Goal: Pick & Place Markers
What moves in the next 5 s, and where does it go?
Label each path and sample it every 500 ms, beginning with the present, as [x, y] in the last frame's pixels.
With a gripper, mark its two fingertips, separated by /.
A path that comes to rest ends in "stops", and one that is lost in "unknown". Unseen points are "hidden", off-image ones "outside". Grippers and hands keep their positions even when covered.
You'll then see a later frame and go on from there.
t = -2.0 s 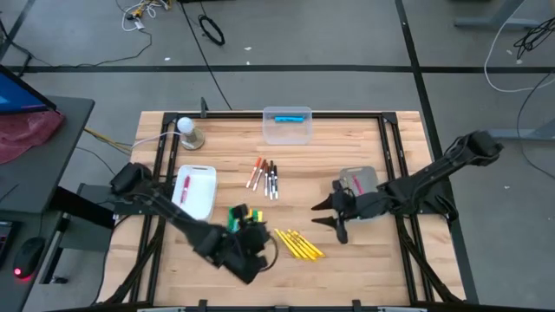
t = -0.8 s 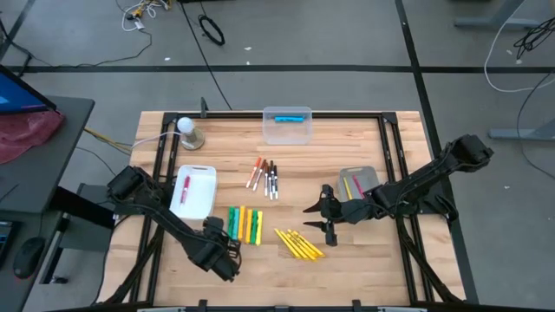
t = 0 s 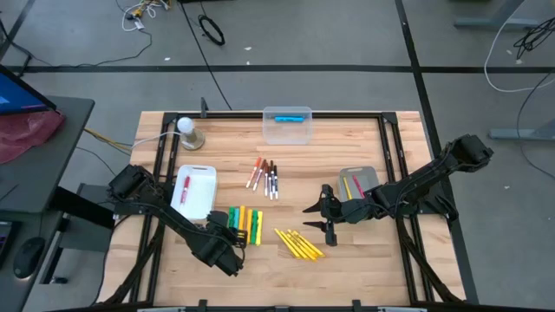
green marker: [231, 222] [231, 222] [231, 222] [231, 222] [232, 222] [232, 222] [236, 212] [253, 205] [277, 202] [301, 199] [315, 171]
robot's left gripper: [222, 228]/[232, 230] [224, 228]/[233, 230] [223, 230]/[233, 232] [226, 231]/[232, 232] [227, 233]/[233, 234] [228, 233]/[231, 233] [222, 222]/[226, 223] [261, 208]/[264, 210] [297, 205]/[299, 208] [296, 203]/[302, 211] [261, 191]/[271, 201]
robot's right gripper: [303, 223]/[303, 212] [303, 223]/[303, 212] [303, 223]/[303, 212] [303, 223]/[303, 212] [303, 223]/[303, 212] [303, 223]/[303, 212] [303, 221]/[303, 210] [300, 215]/[300, 205] [299, 214]/[297, 199] [299, 206]/[299, 203] [302, 175]/[303, 172]

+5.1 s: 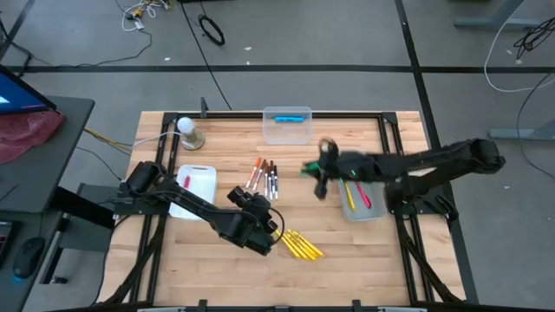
green marker: [317, 166] hidden hidden hidden hidden [291, 123] stops
robot's left gripper: [259, 192]/[268, 201] [269, 197]/[274, 203] [271, 196]/[274, 200] [271, 195]/[274, 199] [271, 195]/[274, 199] [266, 197]/[269, 201] [234, 192]/[239, 195] [256, 175]/[260, 179] [251, 169]/[257, 173] [247, 170]/[256, 175] [249, 171]/[250, 172]
robot's right gripper: [301, 167]/[302, 164] [283, 125]/[283, 123] [291, 125]/[292, 123] [293, 124]/[294, 121] [293, 126]/[295, 120] [289, 118]/[290, 114] [300, 163]/[300, 163] [314, 210]/[314, 210] [315, 209]/[315, 208] stops

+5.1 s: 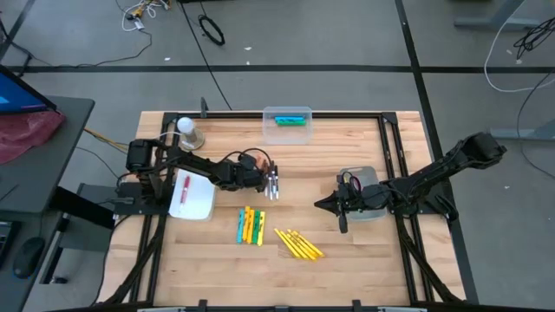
orange-capped white marker: [253, 172] [246, 168] hidden hidden hidden hidden hidden [186, 192] stops
robot's left gripper: [248, 170]/[250, 171] [251, 168]/[252, 169] [216, 195]/[217, 196] [193, 197]/[195, 197] [194, 193]/[196, 193] [192, 195]/[194, 195] [185, 197]/[192, 198] [190, 184]/[198, 186] [248, 171]/[254, 176] [274, 191]/[279, 196] [279, 192]/[284, 197]
robot's right gripper: [314, 205]/[314, 205] [314, 205]/[314, 205] [314, 205]/[314, 205] [314, 201]/[314, 201] [314, 201]/[314, 201] [314, 201]/[314, 201] [314, 201]/[314, 201] [314, 201]/[314, 201] [314, 201]/[314, 201] [313, 209]/[313, 209] [310, 235]/[308, 225]

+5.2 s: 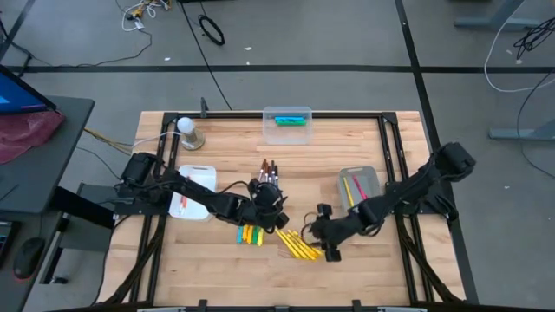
yellow marker: [309, 244] [309, 244] [309, 244] [310, 242] [313, 238] [316, 233] [317, 227] [335, 203] [365, 191] [359, 192] [357, 192]
robot's left gripper: [283, 191]/[287, 196] [285, 192]/[290, 198] [285, 200]/[290, 206] stops
robot's right gripper: [311, 244]/[309, 232] [309, 245]/[308, 233] [309, 244]/[309, 233] [308, 244]/[308, 233] [312, 239]/[313, 228] [311, 234]/[312, 227] [310, 229]/[310, 227] [334, 197]/[335, 197] [365, 188]/[366, 188] [355, 190]/[356, 190] [351, 189]/[355, 187]

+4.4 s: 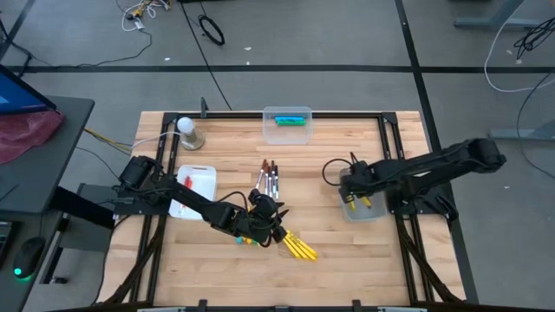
brown-capped white marker: [260, 175] [260, 175] [260, 175] [260, 175] [260, 175] [260, 174] [260, 173] [250, 176] [227, 186] [213, 192] hidden
black-capped white marker: [272, 176] [272, 176] [272, 176] [272, 176] [272, 176] [273, 176] [275, 176] [280, 177] [288, 178] [293, 179] hidden
black-capped white marker: [276, 182] [276, 182] [276, 182] [276, 182] [276, 182] [276, 182] [278, 182] [284, 182] [293, 183] [300, 184] [302, 183]
robot's left gripper: [285, 203]/[289, 209] [285, 203]/[289, 209] [285, 203]/[289, 209] [280, 196]/[284, 202] [256, 180]/[262, 185] [254, 175]/[262, 180] [255, 175]/[259, 177] [244, 174]/[245, 175] [239, 191]/[241, 192] [196, 203]/[197, 204] [189, 208]/[191, 209]
robot's right gripper: [357, 189]/[358, 189] [352, 190]/[355, 189] [340, 193]/[346, 189] [309, 218]/[310, 211] [295, 237]/[296, 229] [297, 238]/[297, 230] [297, 238]/[298, 230] [297, 238]/[298, 230] [297, 211]/[299, 208] [307, 185]/[307, 185] [309, 188]/[309, 188]

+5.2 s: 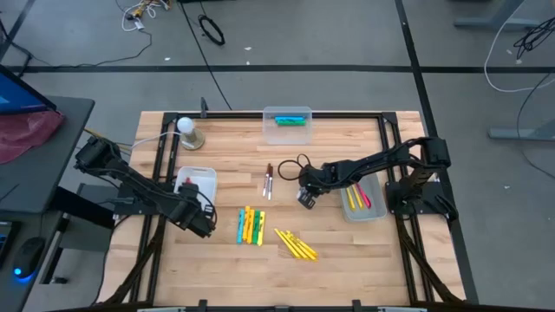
black-capped white marker: hidden hidden [285, 178] [278, 176] [274, 175] stops
black-capped white marker: [303, 183] [297, 181] [291, 179] [282, 177] [277, 176] stops
robot's left gripper: [190, 206]/[193, 207] [192, 203]/[201, 205] [213, 200]/[222, 203] [222, 199]/[230, 203] [228, 190]/[235, 193] [230, 191]/[232, 192] [218, 197]/[219, 198] [241, 194]/[242, 195] [256, 199]/[256, 200] [244, 205]/[249, 209] [236, 212]/[244, 216]
robot's right gripper: [307, 188]/[307, 188] [306, 178]/[306, 178] [299, 173]/[299, 173] [287, 176]/[287, 176] [278, 178]/[278, 178] [283, 213]/[283, 213] [284, 216]/[285, 215] [293, 208]/[293, 207] [306, 231]/[306, 230] [304, 247]/[304, 245] [302, 242]/[302, 240]

